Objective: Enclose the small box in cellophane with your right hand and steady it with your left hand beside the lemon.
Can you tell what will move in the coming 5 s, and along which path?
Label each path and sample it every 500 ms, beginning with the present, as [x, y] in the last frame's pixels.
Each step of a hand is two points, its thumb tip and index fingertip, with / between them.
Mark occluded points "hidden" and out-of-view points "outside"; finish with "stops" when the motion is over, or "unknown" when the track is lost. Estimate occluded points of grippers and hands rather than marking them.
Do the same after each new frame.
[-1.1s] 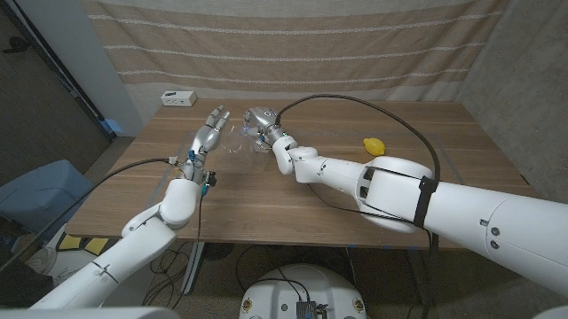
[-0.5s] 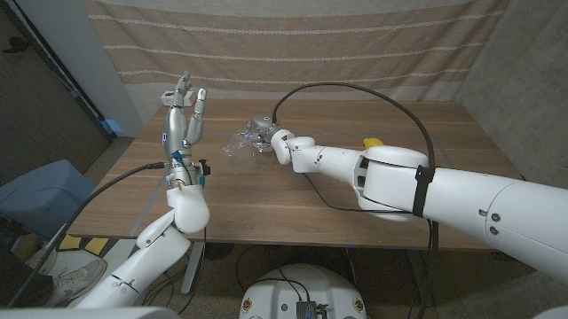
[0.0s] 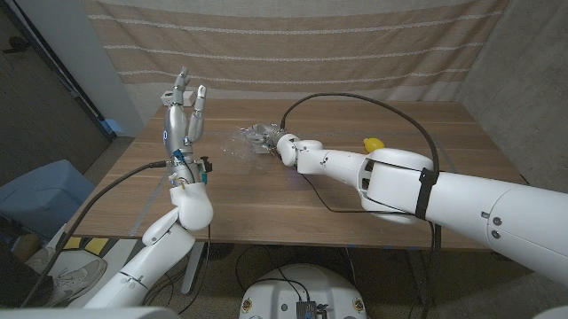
clear cellophane sheet: [246, 144] [244, 148] [243, 152] [242, 155] [245, 155] [252, 152] [252, 149] [252, 147] stops
left robot hand: [202, 86]/[186, 67] [204, 86]/[188, 69] [206, 87]/[190, 70] [207, 87]/[192, 70] [210, 87]/[195, 70] [213, 87]/[198, 70] [213, 87]/[199, 71] [214, 87]/[200, 71] [213, 89]/[200, 73] [209, 95]/[199, 80] [205, 101]/[197, 87]
right robot hand: [243, 136]/[241, 130] [242, 141]/[240, 133] [242, 146]/[239, 137] [245, 148]/[240, 136] [247, 147]/[242, 136] [251, 141]/[254, 129] [259, 123]/[262, 113] [267, 105]/[270, 97] [277, 92]/[280, 84] [295, 93]/[296, 82] [313, 95]/[313, 80]

